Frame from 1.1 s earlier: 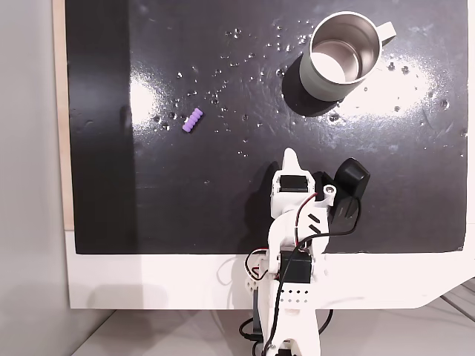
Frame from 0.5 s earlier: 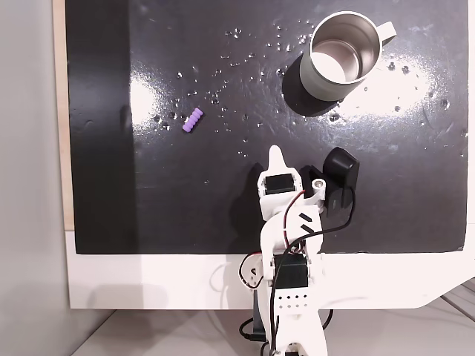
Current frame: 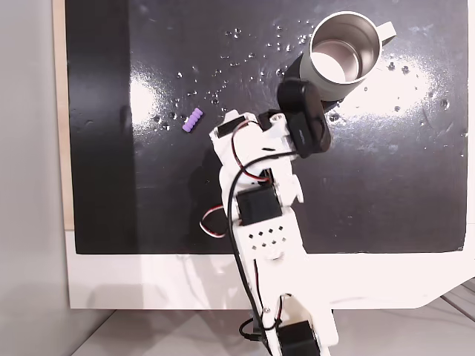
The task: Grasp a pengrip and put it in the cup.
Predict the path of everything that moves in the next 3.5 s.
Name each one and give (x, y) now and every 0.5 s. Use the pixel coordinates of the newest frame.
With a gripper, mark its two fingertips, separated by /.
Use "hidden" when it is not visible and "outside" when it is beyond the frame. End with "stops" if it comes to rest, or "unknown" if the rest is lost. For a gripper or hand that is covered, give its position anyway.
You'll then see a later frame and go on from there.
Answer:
purple pen grip: (192, 120) (192, 120) hidden hidden hidden hidden hidden (340, 55)
gripper: (234, 121)/(234, 121) (219, 124)/(211, 111) (200, 122)/(189, 106) (199, 127)/(188, 113) (196, 126)/(196, 126) (241, 80)/(241, 80) (333, 60)/(333, 60) (350, 49)/(351, 48)

